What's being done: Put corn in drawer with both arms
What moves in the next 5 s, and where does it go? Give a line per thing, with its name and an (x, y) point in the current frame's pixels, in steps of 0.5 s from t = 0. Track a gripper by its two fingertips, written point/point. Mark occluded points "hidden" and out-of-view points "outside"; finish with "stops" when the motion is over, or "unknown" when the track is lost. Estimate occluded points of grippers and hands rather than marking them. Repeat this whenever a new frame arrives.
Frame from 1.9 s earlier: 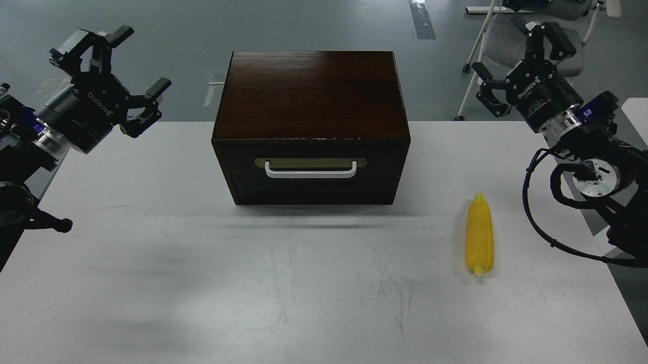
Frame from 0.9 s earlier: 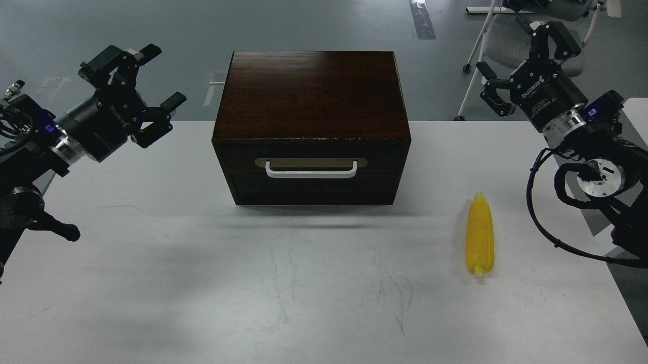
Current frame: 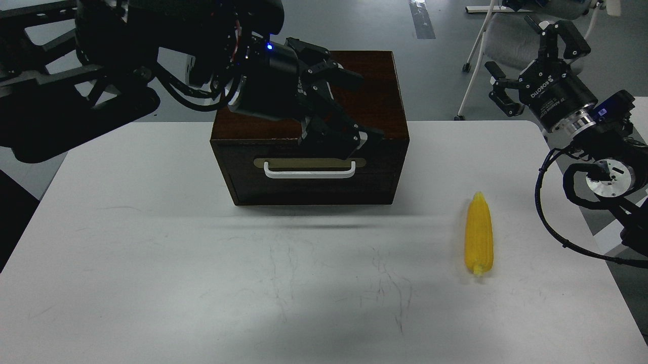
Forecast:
robot's left gripper: (379, 138)/(360, 89) (338, 205)/(338, 154) (312, 197)/(310, 150) (301, 201)/(300, 156) (306, 202)/(305, 157) (309, 204)/(308, 160) (311, 208)/(310, 165) (313, 210)/(312, 166) (313, 214)/(312, 171) (316, 220)/(316, 176) (325, 238)/(327, 193)
robot's right gripper: (529, 18)/(490, 62) (528, 20)/(490, 63) (530, 19)/(491, 62) (530, 21)/(492, 64) (537, 18)/(497, 62) (537, 19)/(497, 63) (537, 19)/(498, 62) (539, 20)/(499, 63) stops

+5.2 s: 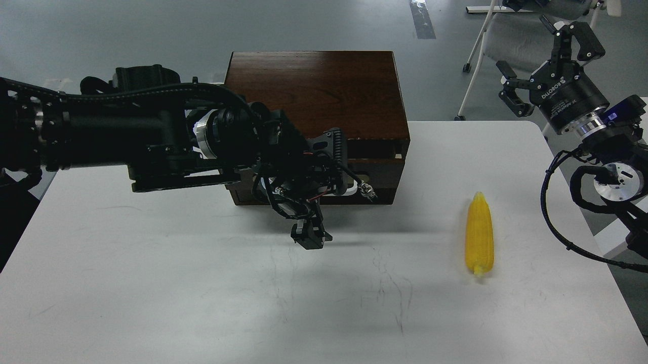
dark wooden drawer with white handle: (311, 169) (314, 177) stops
robot's left gripper: (329, 242)/(330, 197) (338, 267)/(341, 220) (336, 271)/(338, 224) (334, 280)/(337, 232) (332, 278)/(334, 230) (331, 269)/(334, 222) (328, 262)/(332, 214) (322, 254)/(329, 206) (310, 249)/(317, 200) (344, 209)/(338, 154) (316, 45)/(284, 42)
robot's right gripper: (544, 18)/(502, 60) (544, 19)/(502, 61) (544, 19)/(502, 62) (545, 18)/(503, 61) (545, 18)/(503, 60) (545, 18)/(503, 61) (544, 20)/(502, 62) (544, 20)/(502, 62) (546, 19)/(503, 61) (547, 18)/(505, 60) (556, 13)/(513, 56)

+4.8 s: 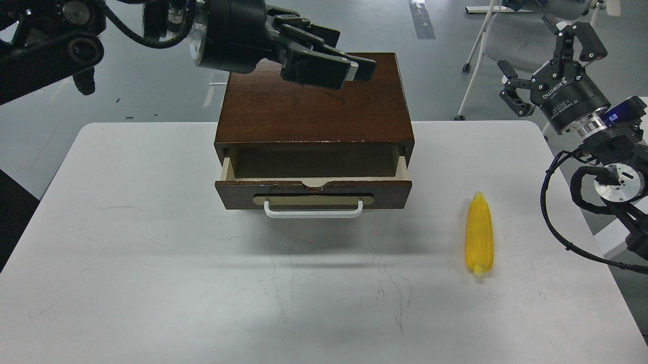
robot's left gripper: (368, 68)/(335, 40) outside/(200, 7) outside/(134, 14) outside/(142, 4) outside outside outside outside outside outside outside
robot's right gripper: (546, 17)/(504, 60) outside/(536, 46) (529, 64)/(549, 83) (460, 156)/(493, 147) (465, 199)/(497, 186) (454, 224)/(483, 206) (458, 233)/(486, 212) (473, 237)/(501, 213) (489, 225)/(524, 204) (485, 239)/(524, 223) (473, 239)/(512, 229)

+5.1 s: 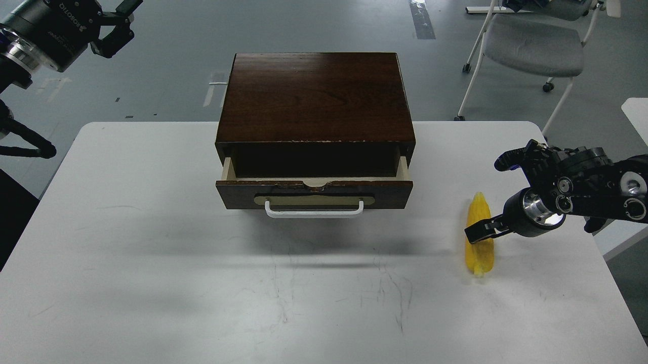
yellow corn cob: (480, 236) (478, 236) (463, 239) (478, 190) (472, 125) (360, 96) (326, 141) (335, 158) (336, 159) hidden hidden
robot's right gripper: (472, 239)/(511, 230) (453, 242)/(488, 234) (456, 237)/(456, 237) (463, 214)/(463, 214) (470, 98)/(470, 98) (356, 105)/(356, 105) (333, 150)/(333, 150) (337, 166)/(337, 164) (340, 182)/(339, 147) (340, 183)/(339, 136) (294, 52)/(330, 41)

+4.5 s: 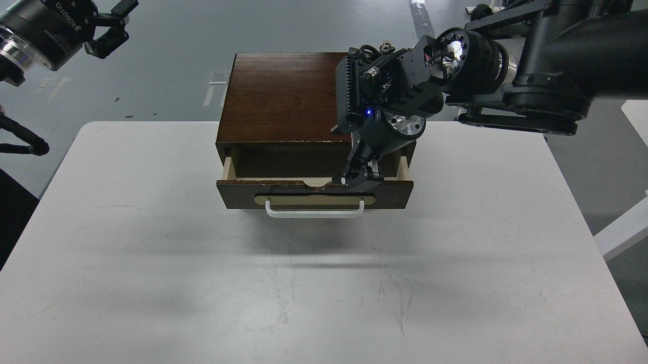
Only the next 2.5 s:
robot's left gripper: outside outside outside/(144, 21) outside/(166, 46) (144, 18)/(175, 62) (168, 32)/(196, 73)
robot's right gripper: (339, 181)/(338, 133) (296, 31)/(332, 29) outside outside/(466, 22) (507, 12)/(472, 57) (507, 26)/(472, 69)

